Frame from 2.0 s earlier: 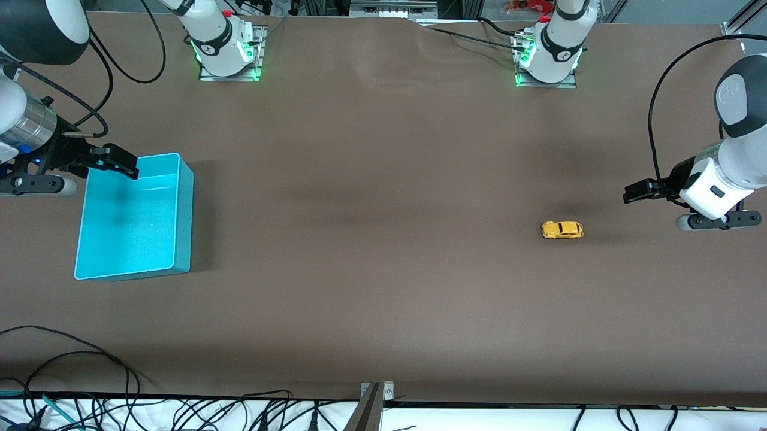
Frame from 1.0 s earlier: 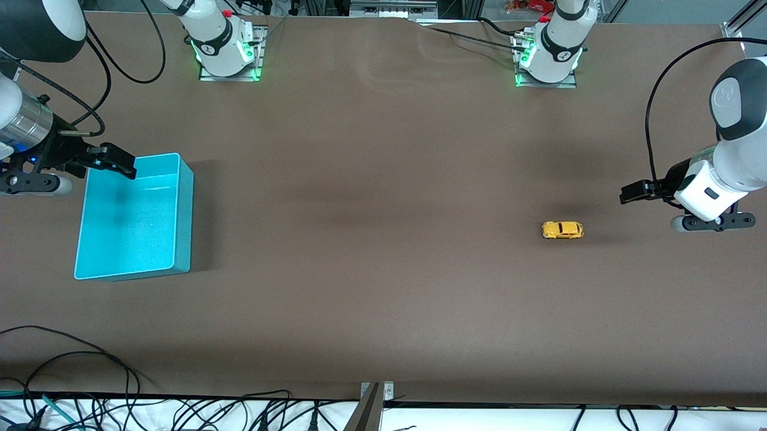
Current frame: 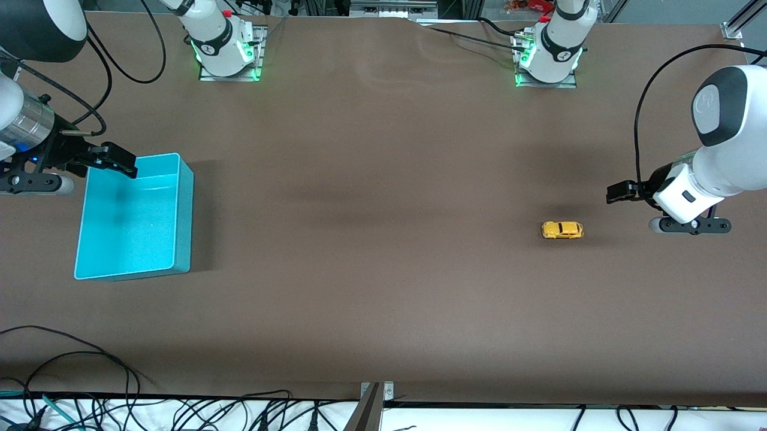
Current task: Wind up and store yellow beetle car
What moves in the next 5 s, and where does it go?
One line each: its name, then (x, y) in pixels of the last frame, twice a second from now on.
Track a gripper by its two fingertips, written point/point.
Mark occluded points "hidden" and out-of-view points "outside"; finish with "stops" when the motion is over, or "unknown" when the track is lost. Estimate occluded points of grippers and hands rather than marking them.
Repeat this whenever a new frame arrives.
robot's left gripper: (609, 199)/(647, 200) (607, 199)/(646, 200) (605, 199)/(644, 200) (605, 199)/(644, 200) (605, 199)/(644, 200) (606, 199)/(644, 200) (606, 202)/(644, 198) (600, 217)/(629, 196) (591, 238)/(599, 206) (582, 250)/(581, 219) (573, 251)/(571, 220)

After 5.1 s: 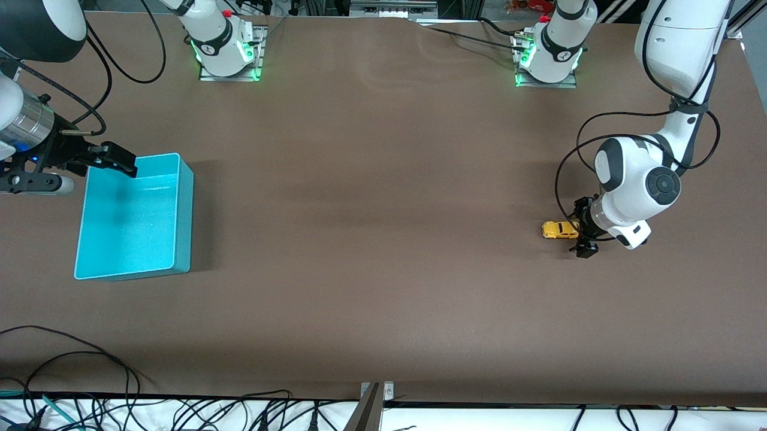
yellow toy beetle car: (562, 230) (562, 230) (554, 232) (545, 235) (534, 237) (529, 239) (543, 240) (561, 241) (577, 241) (587, 242) (588, 242)
robot's left gripper: (571, 250)/(570, 220) (565, 248)/(564, 219) (562, 240)/(562, 226) (555, 242)/(555, 228) (529, 244)/(528, 230) (527, 246)/(526, 232) (544, 247)/(543, 233) (562, 248)/(561, 234) (577, 249)/(576, 235) (588, 250)/(587, 235) (589, 250)/(589, 235)

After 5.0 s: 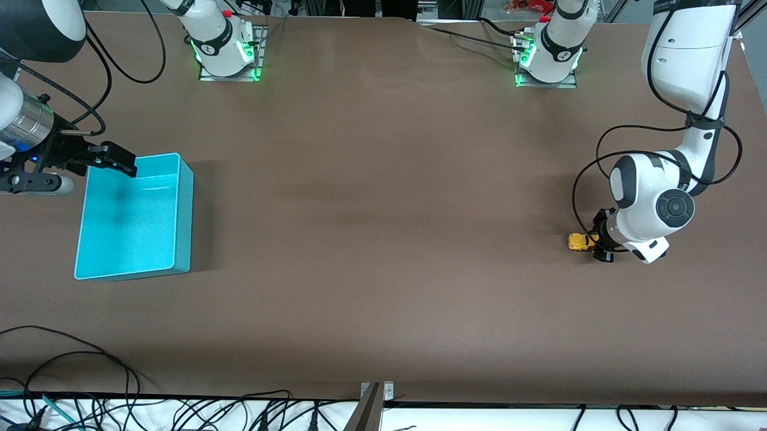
yellow toy beetle car: (588, 242) (591, 242) (593, 247) (587, 250) (536, 242) (388, 218) (240, 194) (215, 189) stops
robot's left gripper: (589, 250)/(589, 235) (591, 250)/(591, 236) (592, 266)/(591, 239) (597, 274)/(593, 243) (589, 262)/(588, 232) (590, 262)/(589, 231) (603, 270)/(602, 236) (609, 272)/(612, 241) (617, 251)/(636, 224) (622, 226)/(655, 207) (623, 214)/(660, 201)
robot's right gripper: (87, 172)/(133, 173) (87, 172)/(133, 173) (87, 172)/(133, 173) (87, 172)/(133, 173) (87, 172)/(133, 173) (87, 172)/(132, 173) (87, 172)/(132, 173) (87, 172)/(132, 173) (87, 172)/(132, 173) (94, 170)/(140, 170) (126, 192)/(168, 187)

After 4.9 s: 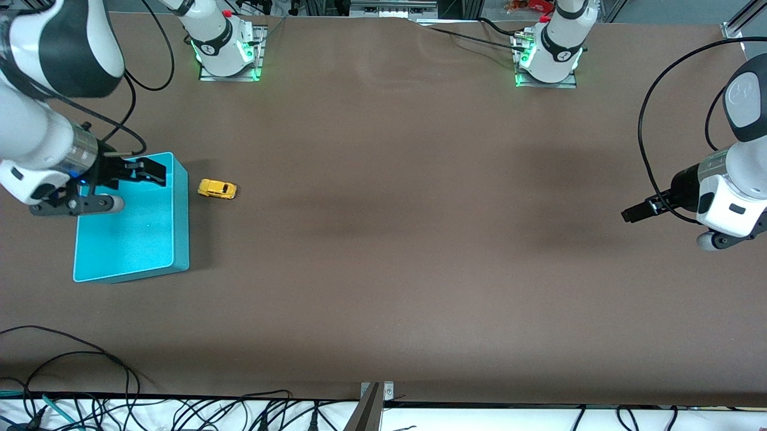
yellow toy beetle car: (217, 189) (217, 189) (217, 189) (217, 189) (217, 189) (217, 189) (217, 189) (217, 188) (216, 187) (212, 186) (188, 182)
robot's left gripper: (625, 216)/(660, 200) (603, 210)/(641, 201) (600, 210)/(638, 202) (615, 208)/(657, 206) (618, 209)/(661, 208) (616, 209)/(660, 208) (614, 208)/(658, 208) (612, 208)/(656, 208) stops
robot's right gripper: (119, 186)/(163, 182) (182, 207)/(218, 191) (215, 213)/(235, 184) (213, 217)/(224, 185) (208, 214)/(214, 183) (211, 198)/(216, 168) (211, 199)/(216, 170) (215, 198)/(218, 174) (215, 196)/(217, 180) (211, 198)/(211, 180) (182, 194)/(182, 175)

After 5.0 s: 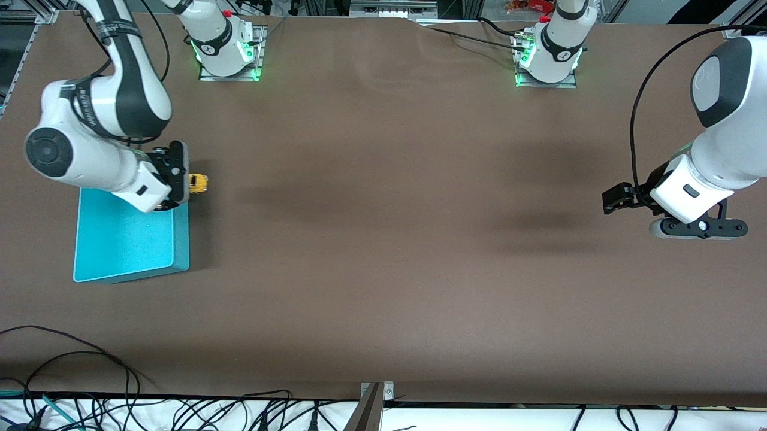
yellow toy beetle car: (188, 182) (138, 183) (134, 193) (140, 196) stops
robot's right gripper: (182, 194)/(182, 175) (136, 195)/(131, 177) (136, 207)/(130, 191) (142, 205)/(135, 186) (134, 205)/(123, 175) (115, 206)/(112, 172) (105, 204)/(123, 171) (103, 172)/(142, 154) (117, 161)/(161, 152) (97, 160)/(143, 153) (83, 161)/(130, 156)

